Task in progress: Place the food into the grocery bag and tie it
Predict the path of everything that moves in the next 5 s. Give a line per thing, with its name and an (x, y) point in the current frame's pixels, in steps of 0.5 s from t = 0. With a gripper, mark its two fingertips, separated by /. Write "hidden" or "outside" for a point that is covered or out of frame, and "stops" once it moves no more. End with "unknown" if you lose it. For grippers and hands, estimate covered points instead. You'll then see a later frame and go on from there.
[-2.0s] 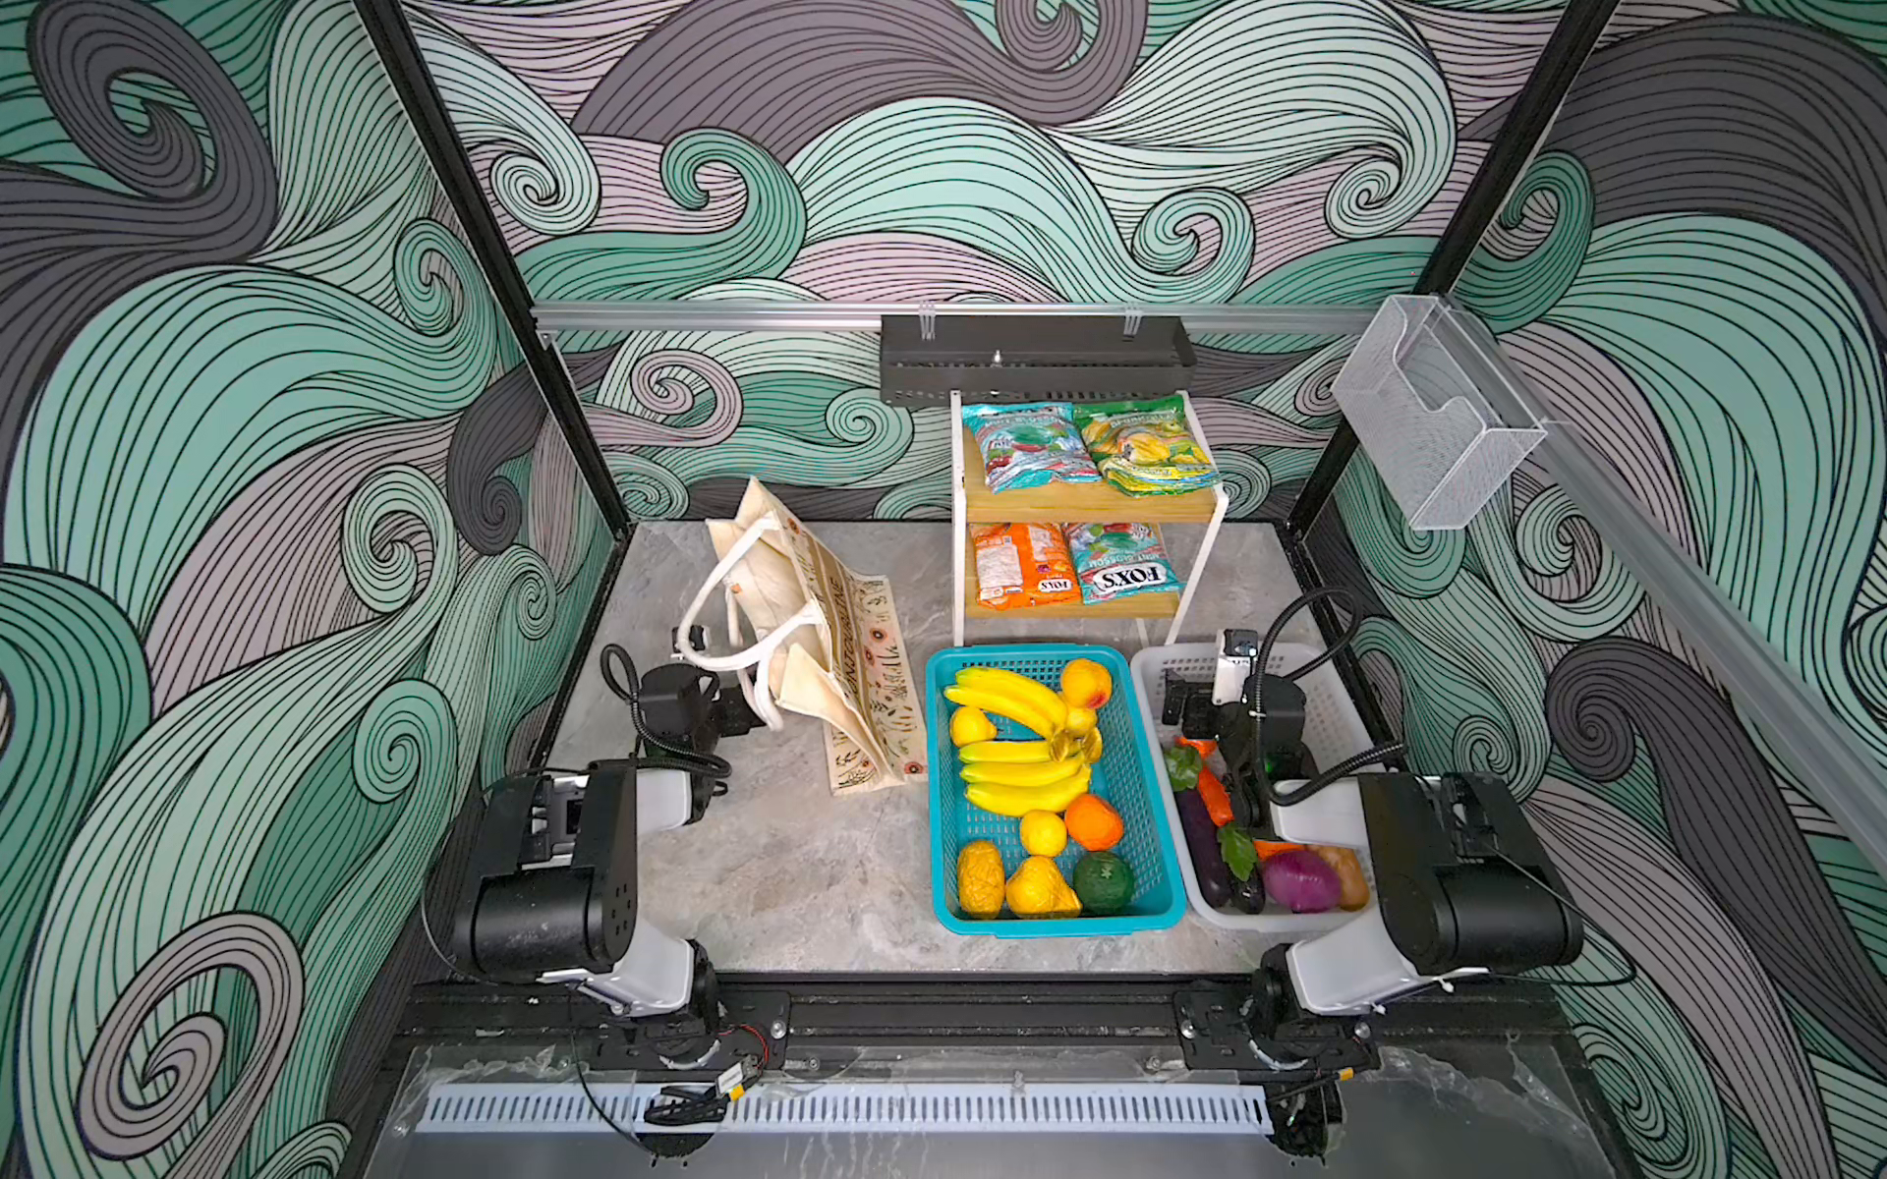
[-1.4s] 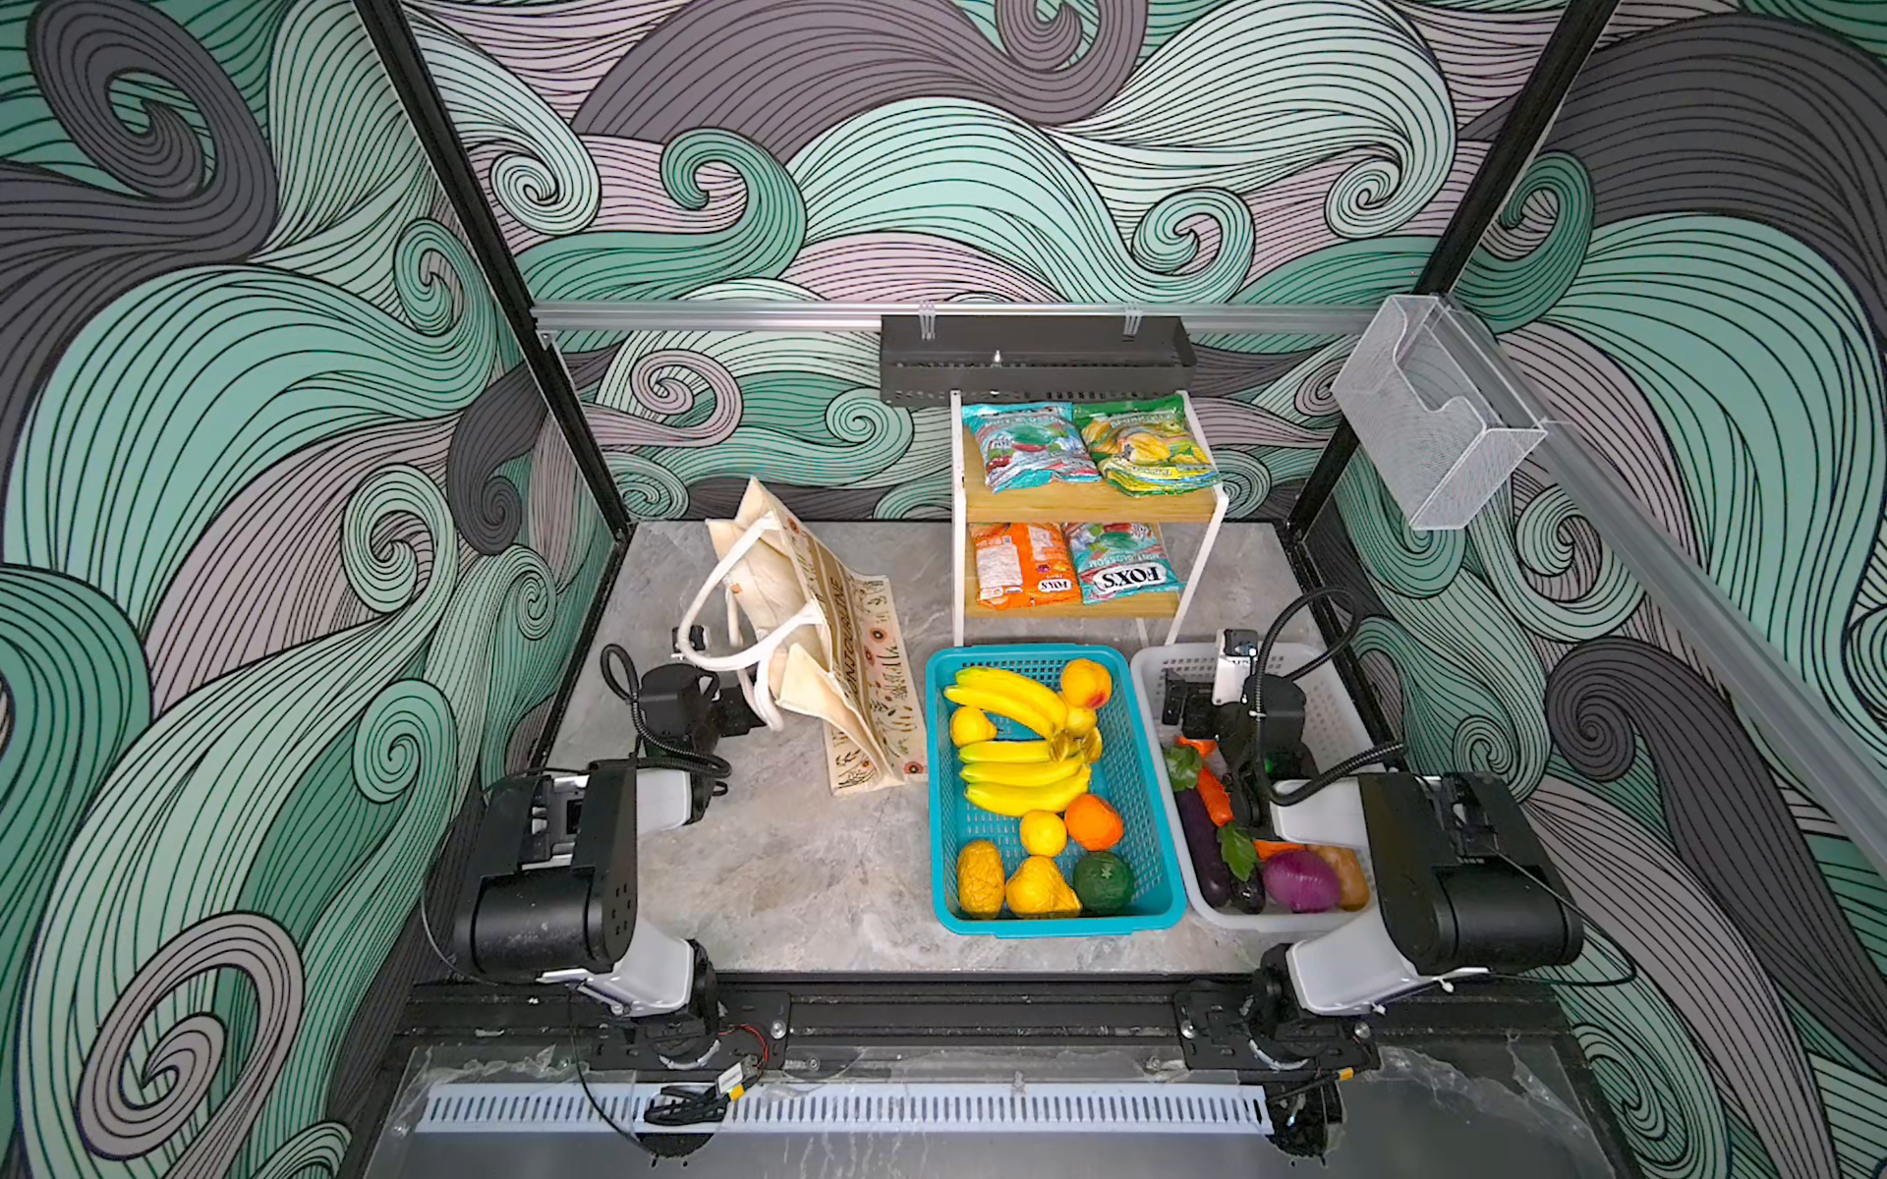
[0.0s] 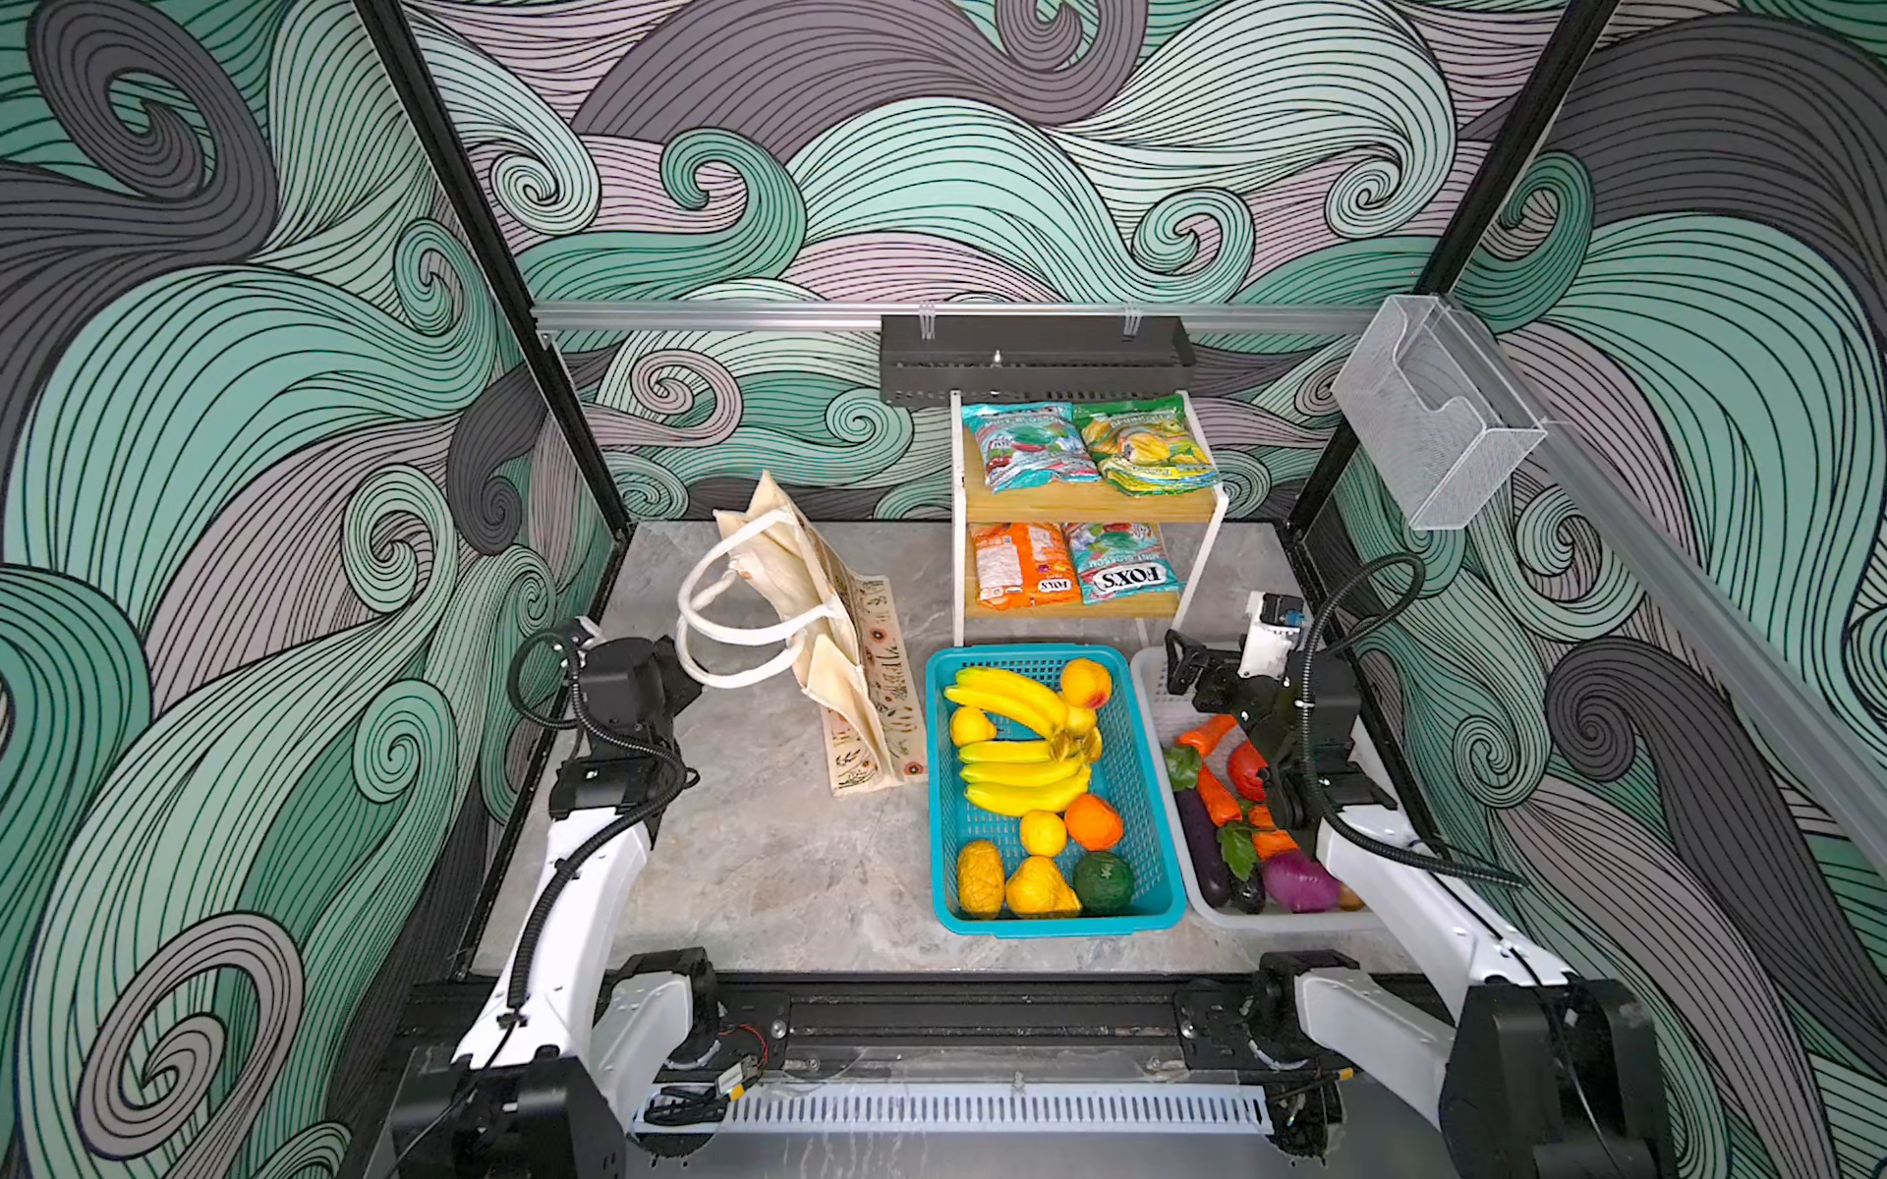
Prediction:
cream floral grocery bag: (826, 637) (827, 634) (829, 631) (831, 631) (844, 634) (860, 637) (858, 639) (815, 679) (772, 698) (732, 703) (718, 704)
robot's left gripper: (623, 685)/(672, 643) (578, 682)/(637, 630) (658, 583)/(711, 555) (735, 584)/(782, 564) (769, 577)/(835, 561) (844, 611)/(904, 609) (838, 625)/(839, 625) (776, 603)/(793, 603) (667, 712)/(736, 682) (600, 702)/(668, 661) (577, 736)/(648, 708)
robot's right gripper: (1168, 634)/(1235, 639) (1153, 640)/(1213, 645) (1079, 641)/(1131, 630) (925, 642)/(972, 610) (909, 660)/(955, 628) (932, 663)/(980, 630) (967, 653)/(1018, 617) (954, 666)/(1003, 631) (948, 671)/(996, 634) (952, 654)/(994, 620) (950, 627)/(974, 595)

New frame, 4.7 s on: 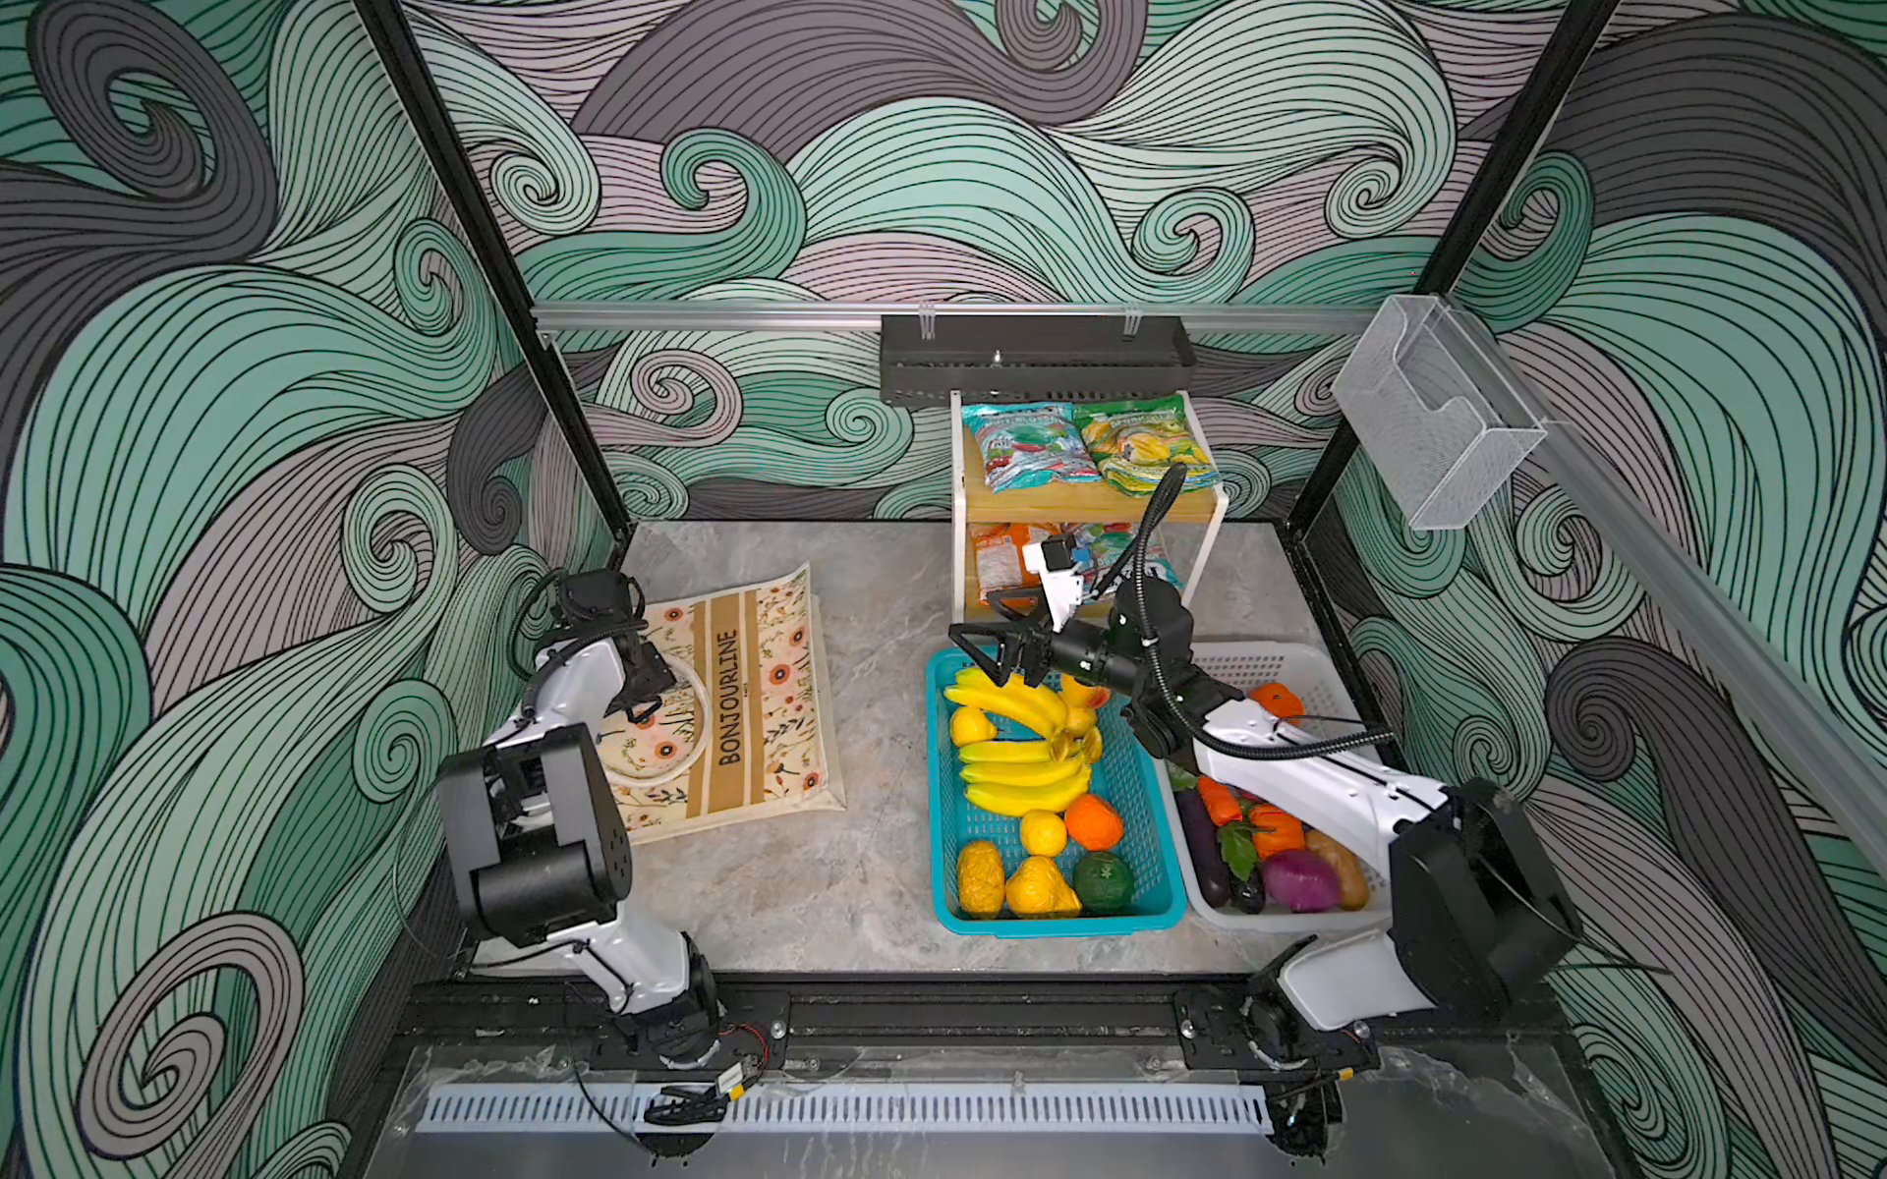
cream floral grocery bag: (716, 704) (722, 703) (734, 686) (697, 674) (703, 697) (801, 747) (808, 754) (810, 745) (807, 719) (807, 708) (800, 704)
robot's left gripper: (571, 720)/(640, 684) (590, 742)/(658, 715) (648, 701)/(649, 701) (646, 613)/(647, 612) (719, 608)/(721, 608) (811, 661)/(812, 661) (849, 660)/(851, 660) (852, 655)/(854, 655) (815, 645)/(862, 646) (643, 676)/(720, 644) (743, 693)/(744, 691)
robot's right gripper: (951, 631)/(985, 600) (949, 632)/(970, 597) (948, 634)/(969, 598) (917, 650)/(945, 611) (896, 669)/(934, 637) (856, 704)/(900, 685) (829, 718)/(879, 703) (804, 707)/(833, 701) (819, 702)/(820, 702) (828, 706)/(829, 705) (828, 716)/(829, 715)

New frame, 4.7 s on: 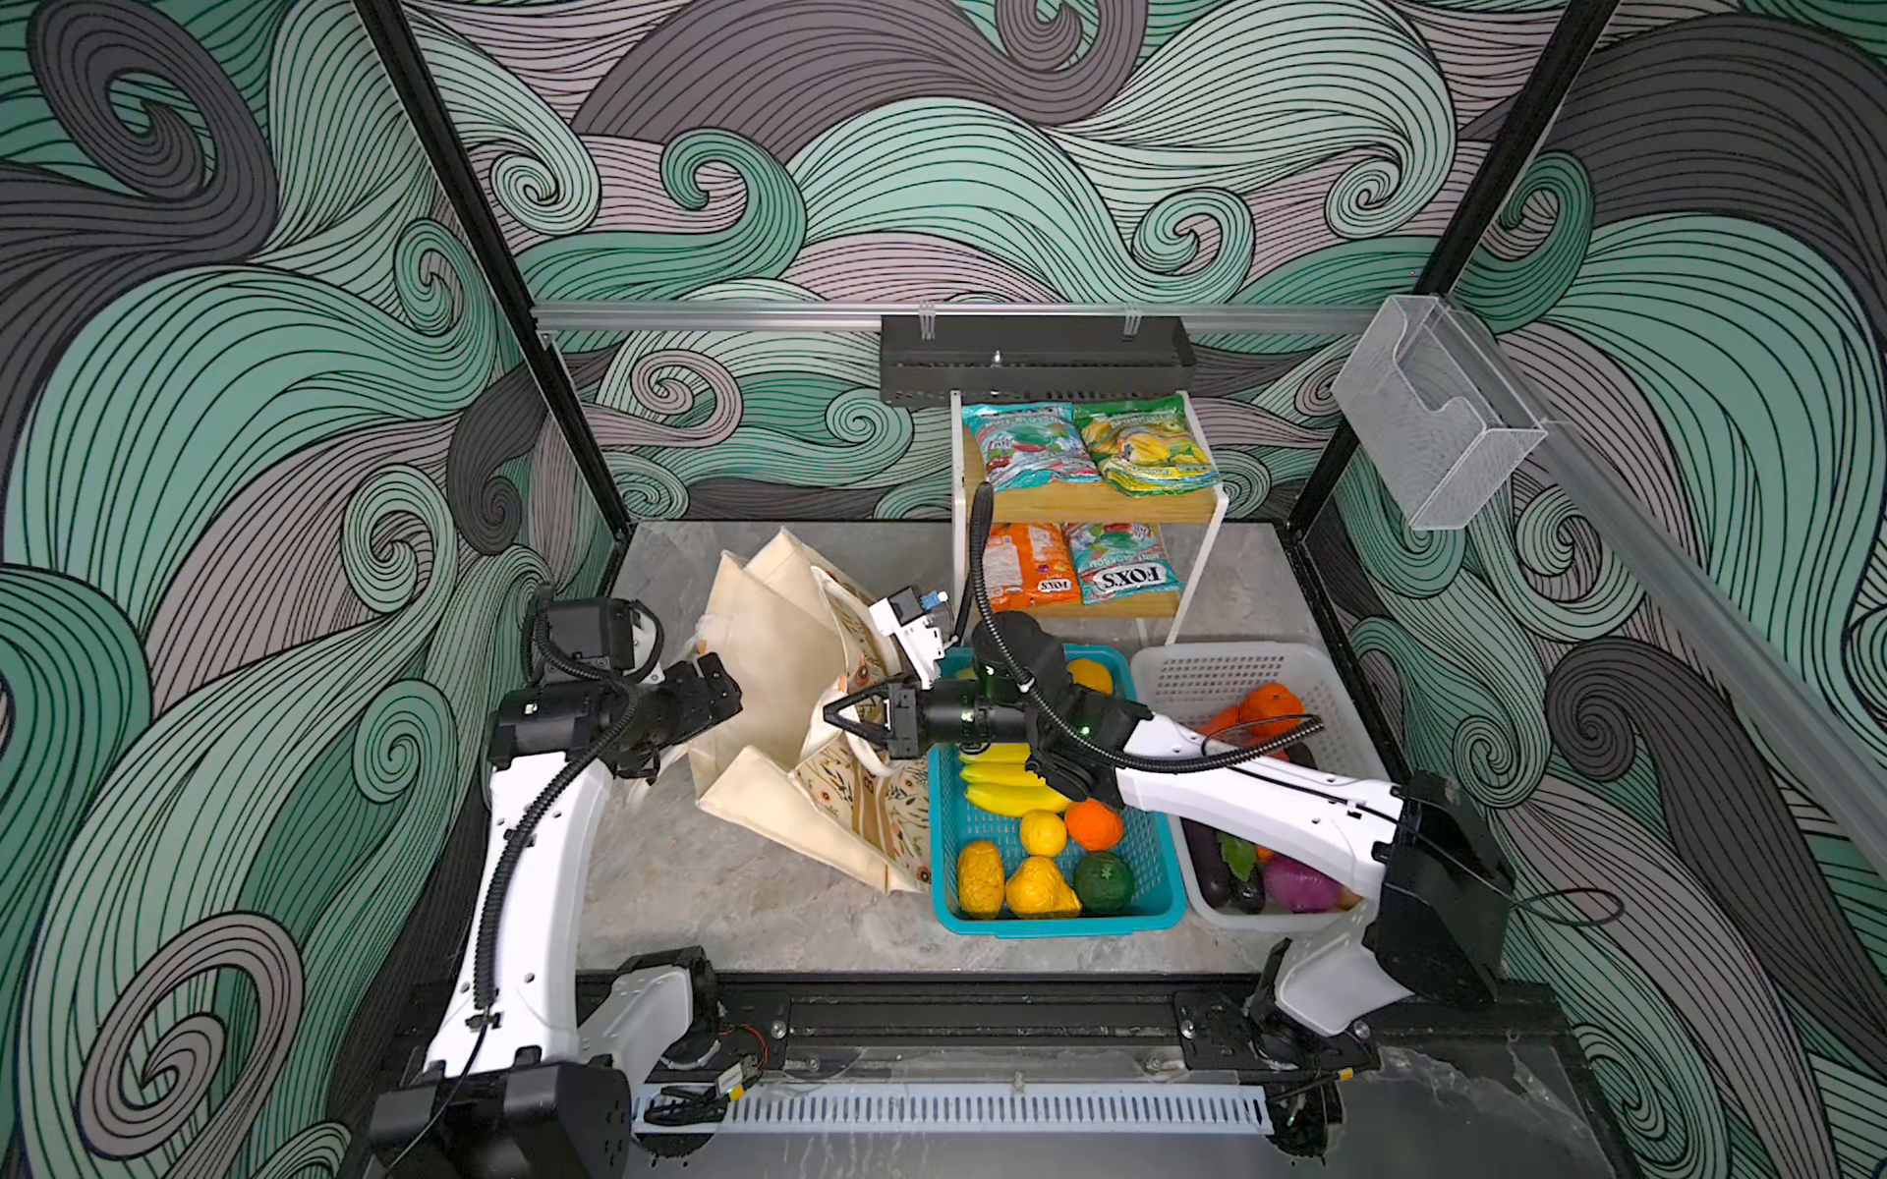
robot's left gripper: (669, 728)/(737, 689) (694, 668)/(696, 667) (683, 690)/(685, 689) (715, 687)/(716, 686) (662, 665)/(664, 665) (682, 676)/(684, 675) (716, 679)/(718, 677) (717, 678)/(718, 677) (731, 673)/(732, 672) (745, 669)/(746, 668) (755, 668)/(757, 667)
robot's right gripper: (826, 713)/(827, 713) (848, 706)/(849, 706) (917, 705)/(918, 704) (879, 678)/(907, 673) (907, 674)/(908, 674) (935, 691)/(937, 690) (940, 670)/(980, 665) (1043, 692)/(1102, 672) (1068, 785)/(1127, 763) (1064, 762)/(1110, 750) (1073, 809)/(1115, 800)

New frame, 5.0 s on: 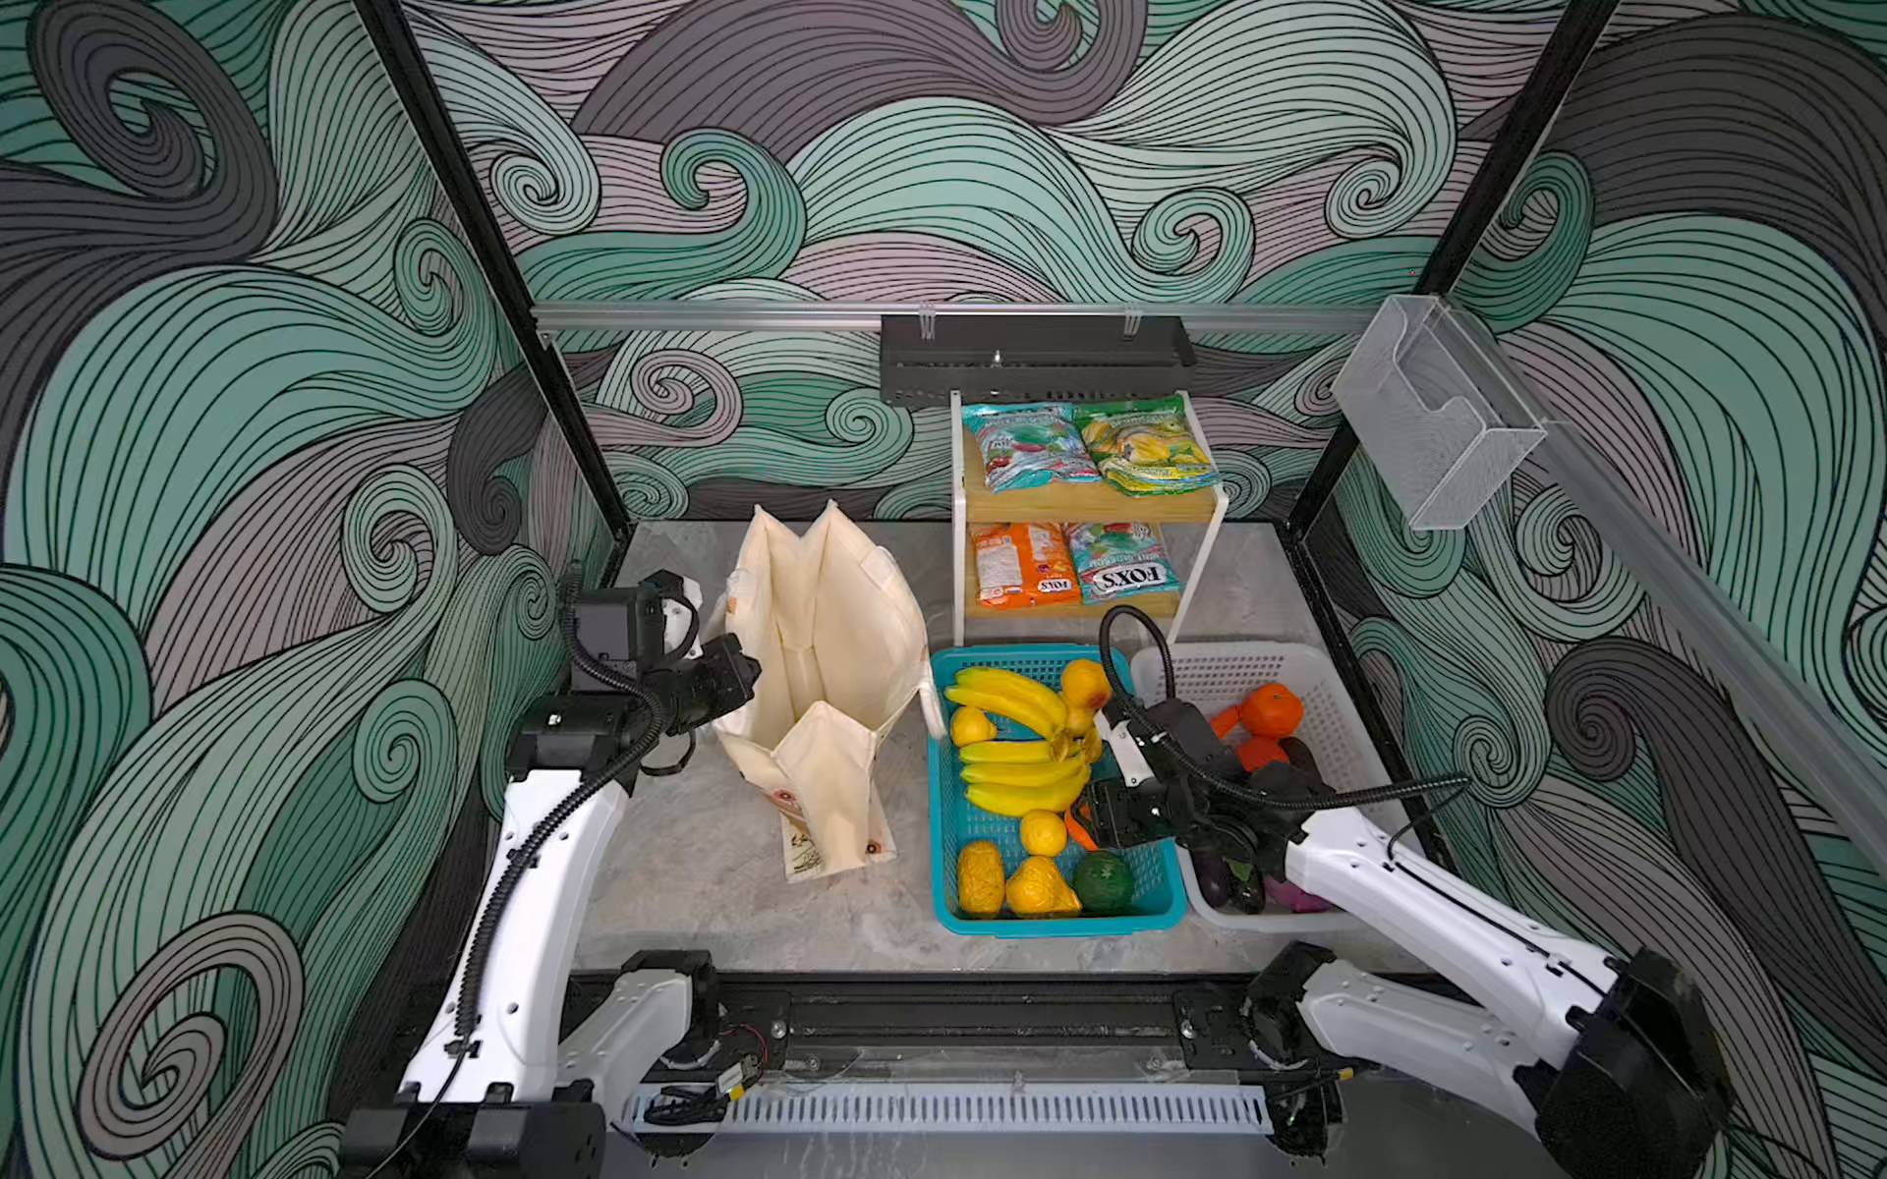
orange: (1094, 822) (1094, 822) hidden hidden hidden hidden hidden (1053, 740) (982, 643) hidden hidden
robot's right gripper: (1072, 813)/(1115, 803) (1067, 816)/(1108, 805) (1068, 810)/(1113, 797) (1064, 810)/(1107, 798) (1068, 826)/(1109, 812) (1056, 836)/(1102, 821) (1067, 821)/(1103, 809) (1043, 744)/(1078, 733) (909, 631)/(944, 619) (796, 659)/(830, 644) (803, 703)/(837, 689)

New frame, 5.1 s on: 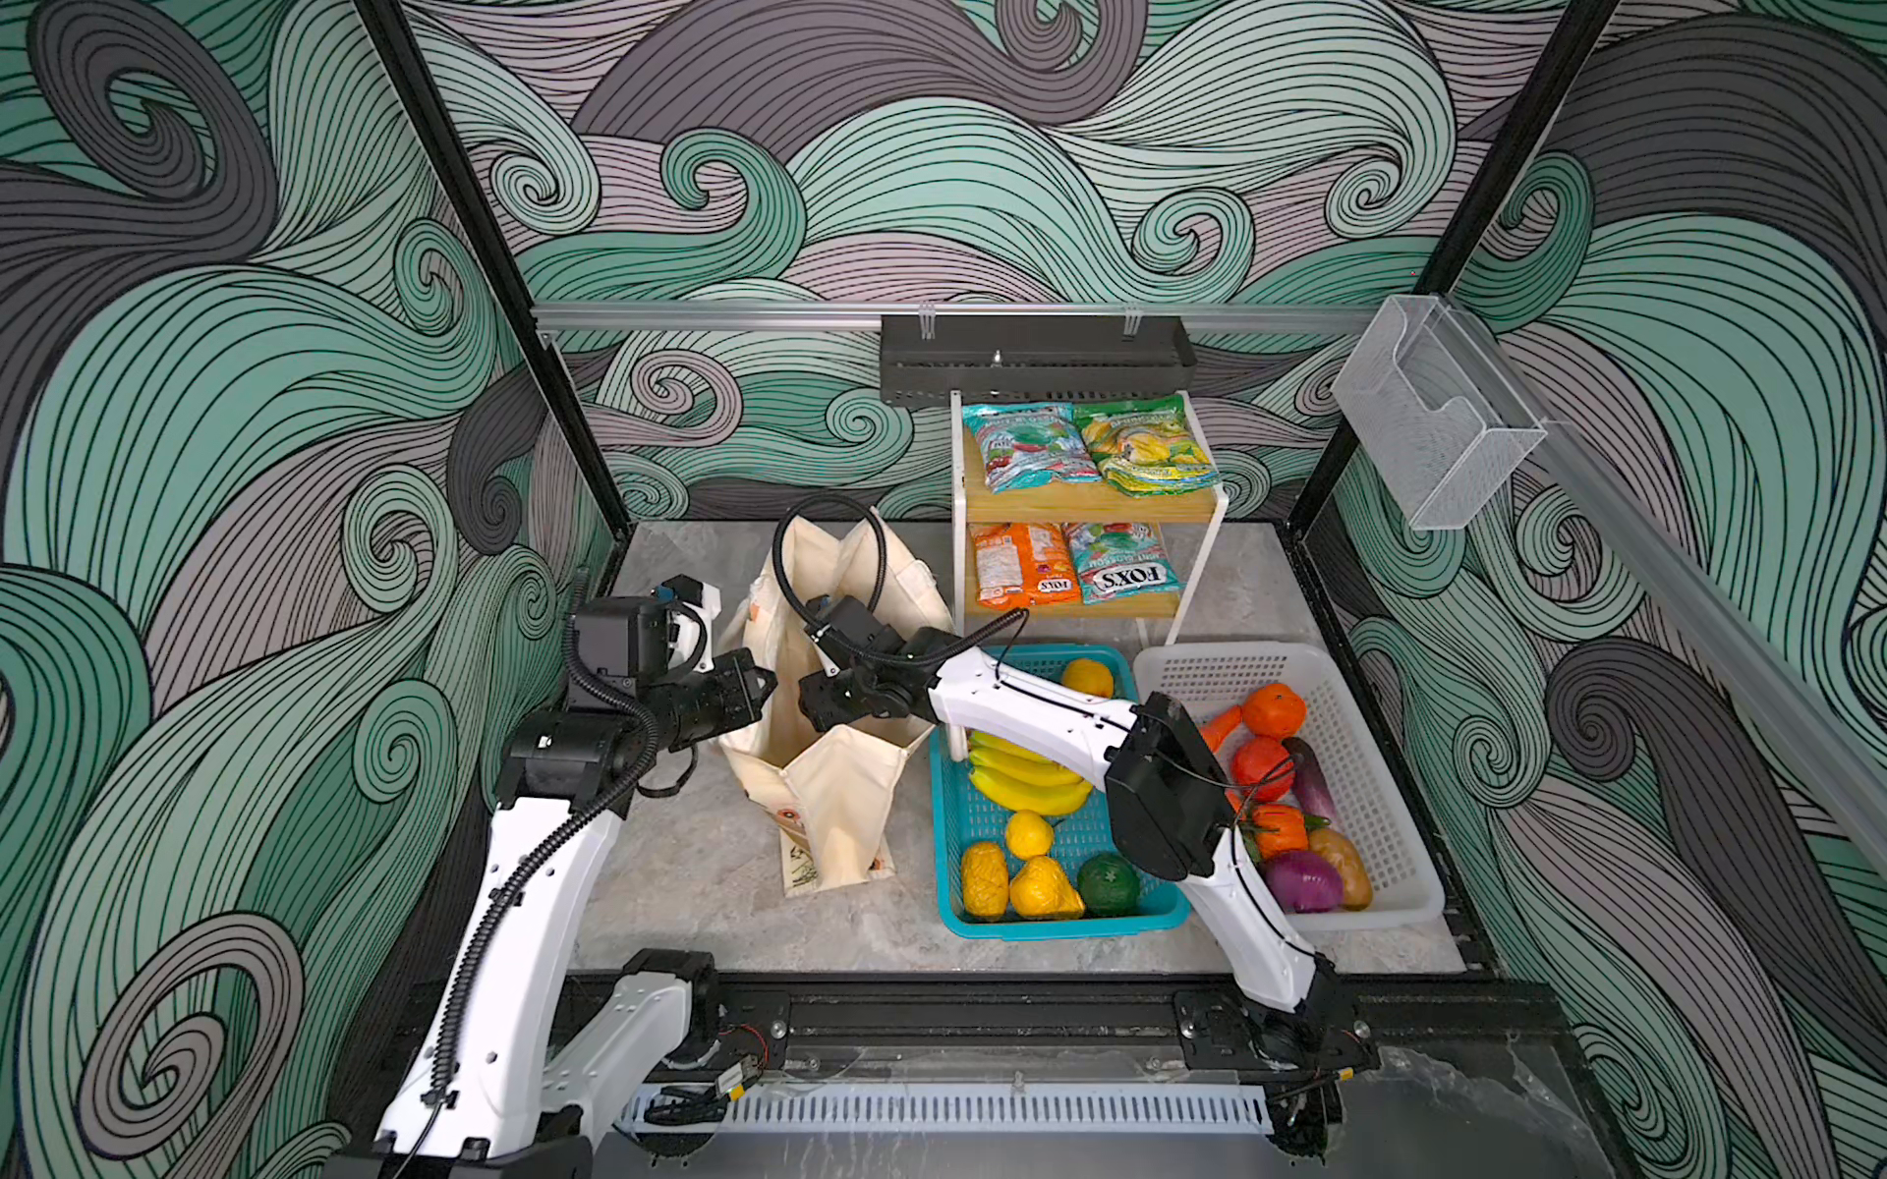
robot's right gripper: (806, 704)/(839, 691) (809, 712)/(841, 701) (808, 719)/(842, 707) (801, 732)/(854, 711) (780, 691)/(844, 660) (804, 669)/(870, 632) (909, 669)/(977, 636) (1035, 713)/(1103, 698) (1041, 793)/(1101, 777) (1015, 833)/(1068, 816) (1011, 847)/(1060, 831)

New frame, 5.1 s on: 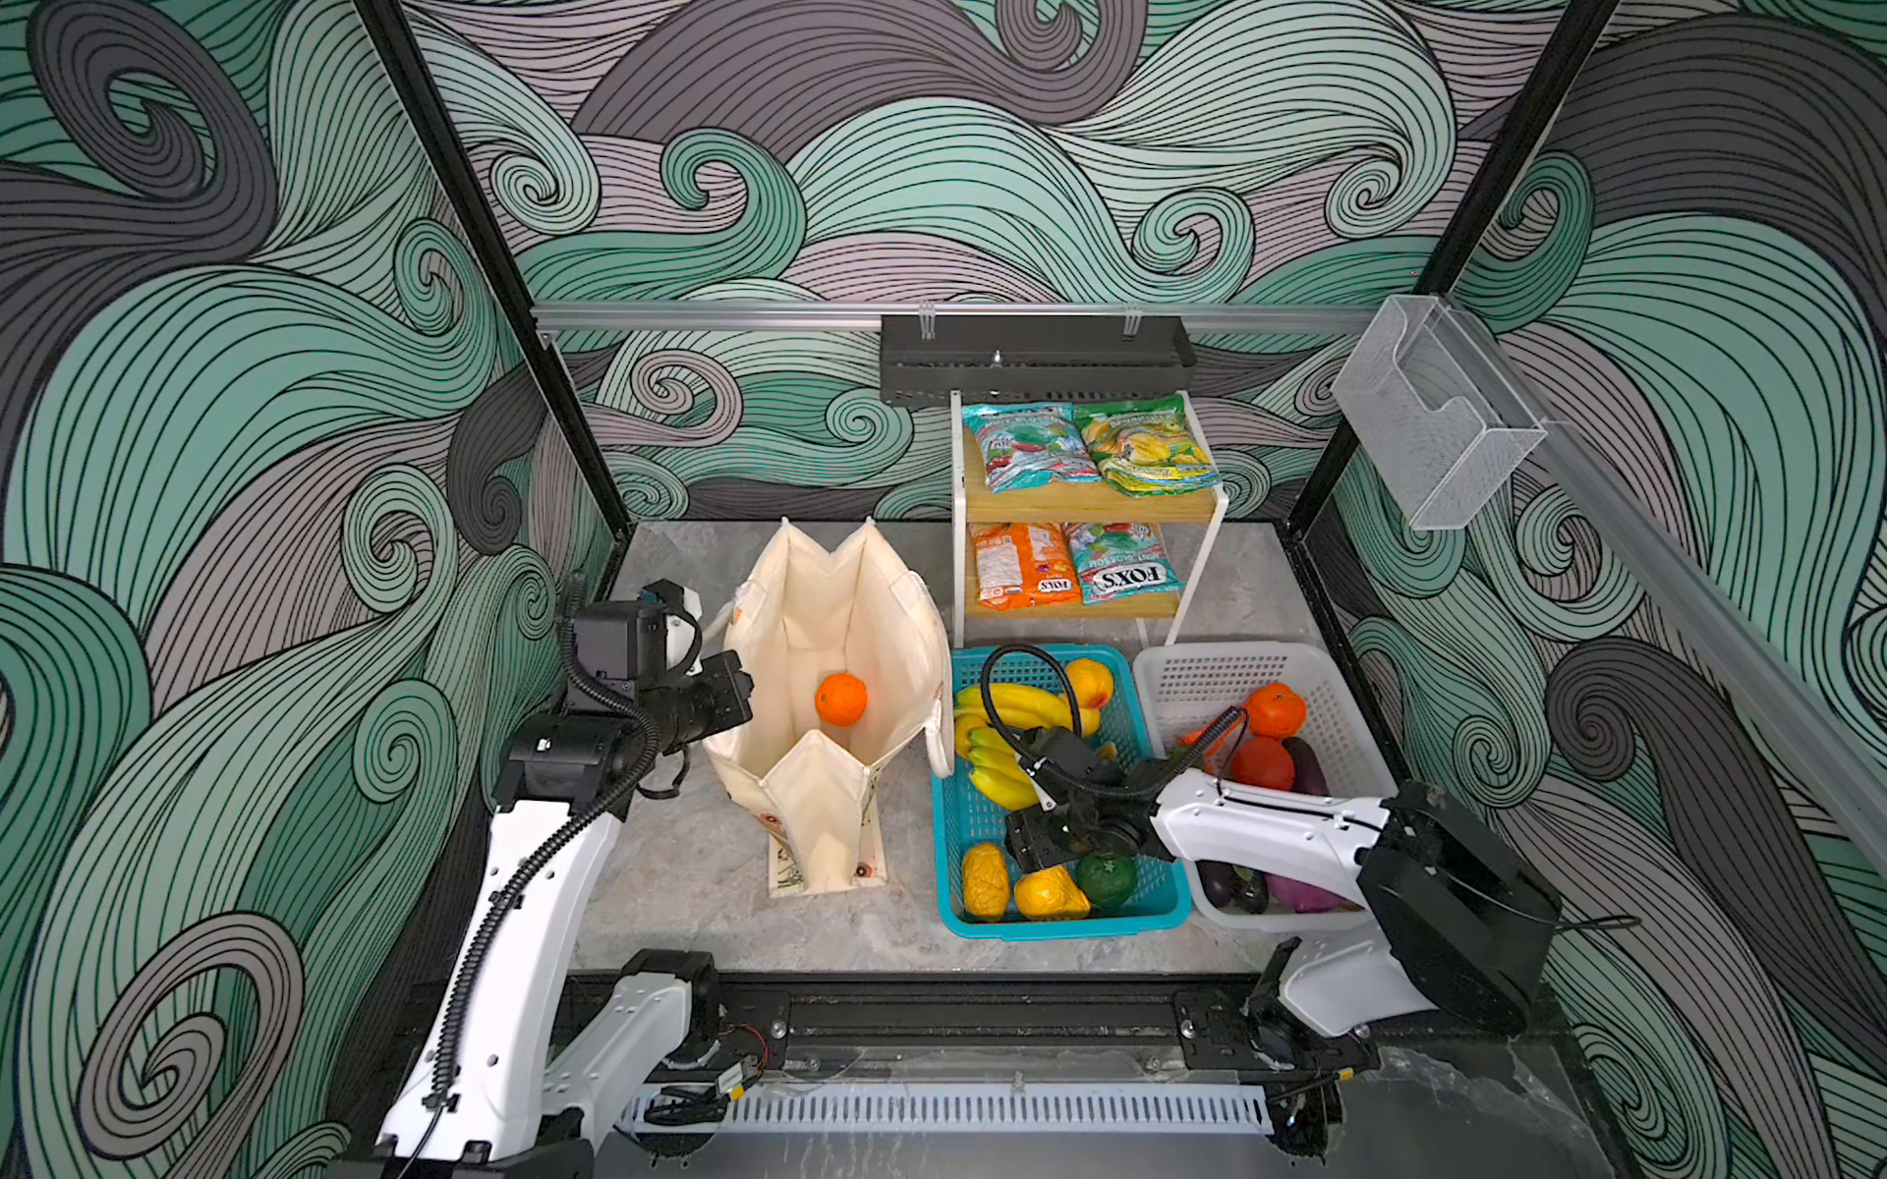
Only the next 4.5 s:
yellow lemon: hidden hidden hidden hidden hidden hidden (1026, 710) (950, 677) hidden hidden
robot's right gripper: (1010, 847)/(1059, 831) (1012, 840)/(1053, 827) (1016, 829)/(1052, 818) (1018, 838)/(1052, 827) (1019, 824)/(1053, 814) (1019, 827)/(1053, 817) (1009, 763)/(1043, 749) (942, 670)/(976, 650) (815, 704)/(845, 680) (817, 749)/(847, 727)

